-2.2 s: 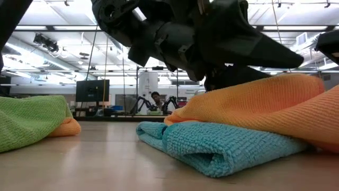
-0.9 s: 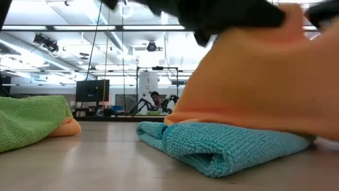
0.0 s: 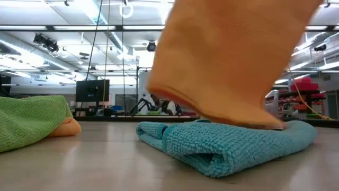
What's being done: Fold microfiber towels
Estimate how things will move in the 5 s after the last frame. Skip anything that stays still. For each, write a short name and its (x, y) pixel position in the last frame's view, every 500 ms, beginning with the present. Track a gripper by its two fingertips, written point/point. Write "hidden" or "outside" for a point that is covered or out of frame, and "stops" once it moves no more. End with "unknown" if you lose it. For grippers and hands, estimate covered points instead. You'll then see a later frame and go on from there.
orange microfiber towel: (228, 56) (261, 76) (295, 97) (304, 90) (305, 88) (304, 88) (298, 82) (283, 68) (268, 54) (260, 57) (260, 86)
blue microfiber towel: (225, 145) (225, 145) (225, 146) (226, 146) (226, 146) (226, 146) (227, 145) (230, 144) (232, 143) (230, 141) (219, 139)
robot's left gripper: outside outside outside (233, 6)/outside (249, 45)/(255, 16) (275, 52)/(279, 18) (282, 36)/(285, 17) (256, 9)/(256, 8) outside outside (201, 47)/(201, 46)
robot's right gripper: outside outside outside outside outside outside outside outside outside outside (282, 56)/(281, 56)

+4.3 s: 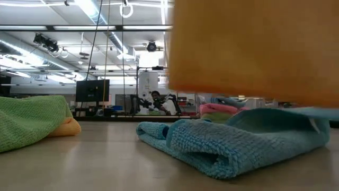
orange microfiber towel: (260, 45) (260, 74) (260, 103) (252, 101) (250, 95) (255, 94) (262, 97) (265, 98) (273, 102) (278, 108) (277, 114)
blue microfiber towel: (234, 142) (223, 140) (212, 138) (218, 132) (219, 135) (220, 137) stops
robot's left gripper: outside outside (194, 69)/(194, 68) (190, 67)/(190, 66) (200, 45)/(200, 44) (224, 50)/(224, 48) (250, 42)/(251, 40) (262, 39)/(263, 37) (273, 52)/(274, 50) (271, 92)/(273, 90) (267, 83)/(274, 71)
robot's right gripper: outside outside (263, 80)/(262, 80) (247, 77)/(247, 77) (257, 64)/(257, 64) (273, 85)/(273, 84) (285, 90)/(284, 90) (282, 88)/(281, 87) (301, 108)/(300, 108) (322, 119)/(320, 119) outside/(328, 125)

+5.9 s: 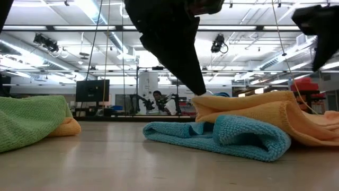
orange microfiber towel: (270, 118) (272, 118) (273, 117) (273, 120) (265, 118) (264, 119) (265, 121) (265, 121) (265, 120) (265, 114) (263, 120)
blue microfiber towel: (221, 137) (221, 137) (221, 137) (221, 137) (217, 137) (213, 138) stops
robot's left gripper: (199, 93)/(201, 94) (194, 110)/(201, 112) (208, 106)/(215, 107) (214, 118)/(219, 119) (195, 111)/(195, 111) (177, 103)/(179, 105) (193, 106)/(205, 112) (189, 110)/(197, 116) (204, 114)/(213, 121) (191, 96)/(196, 102) (177, 79)/(179, 82)
robot's right gripper: outside/(314, 71) (295, 81)/(276, 77) (311, 112)/(289, 106) (325, 144)/(300, 135) (329, 149)/(304, 140) stops

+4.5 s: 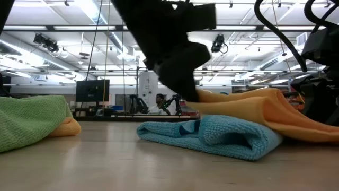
orange microfiber towel: (265, 114) (263, 120) (265, 121) (266, 122) (267, 122) (271, 121) (276, 115) (278, 110) (280, 105) (282, 103) (285, 99)
robot's left gripper: (191, 96)/(196, 102) (177, 79)/(179, 82) (228, 60)/(227, 67) (252, 80)/(249, 100) (273, 100)/(260, 131) (277, 103)/(273, 119) (290, 97)/(291, 99) (292, 91)/(293, 92) (299, 84)/(300, 84) (302, 78)/(305, 79) (259, 71)/(283, 83)
robot's right gripper: (330, 150)/(305, 141) (330, 150)/(305, 141) (320, 112)/(295, 108) (315, 82)/(292, 83) (314, 70)/(291, 73) (314, 69)/(292, 72) (316, 54)/(289, 63) (326, 62)/(288, 67) (311, 101)/(283, 92) (299, 101)/(291, 98) (309, 82)/(306, 82)

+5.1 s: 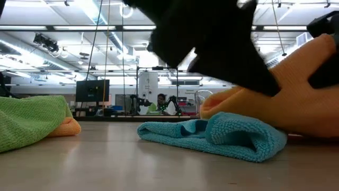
orange microfiber towel: (286, 97) (287, 89) (278, 79) (266, 80) (252, 82) (249, 78) (250, 78) (252, 79) (254, 81) (240, 89) (230, 98)
blue microfiber towel: (216, 137) (216, 137) (215, 137) (214, 137) (214, 137) (212, 136) (211, 137) (209, 138) (208, 138) (200, 140) (194, 141)
robot's left gripper: (257, 74)/(278, 91) (257, 92)/(260, 100) (238, 62)/(238, 62) (227, 62)/(227, 63) (224, 50)/(225, 50) (219, 53)/(219, 53) (208, 58)/(208, 58) (208, 59)/(208, 59) (191, 77)/(191, 77) (164, 92)/(163, 92) (157, 96)/(155, 97)
robot's right gripper: (310, 83)/(307, 82) (316, 76)/(312, 76) outside/(313, 45) (328, 75)/(284, 77) (295, 115)/(266, 88) (295, 143)/(282, 121) (320, 109)/(318, 107) outside outside/(334, 120) outside outside/(330, 114)

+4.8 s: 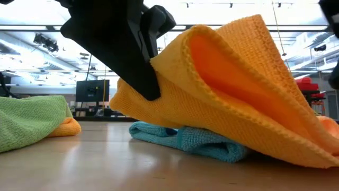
orange microfiber towel: (230, 98) (230, 97) (231, 88) (239, 82) (240, 81) (234, 91) (229, 100) (224, 106) (214, 109) (199, 115) (199, 117)
robot's left gripper: (157, 96)/(153, 97) (159, 96)/(156, 96) (155, 95)/(152, 96) (167, 85)/(164, 85) (166, 85)/(163, 86) (161, 87)/(158, 87) (146, 95)/(142, 96) (139, 97)/(136, 98) (139, 99)/(136, 100) stops
robot's right gripper: outside/(327, 85) outside/(316, 123) (324, 106)/(322, 105) outside outside outside outside (315, 75)/(283, 68) outside outside outside

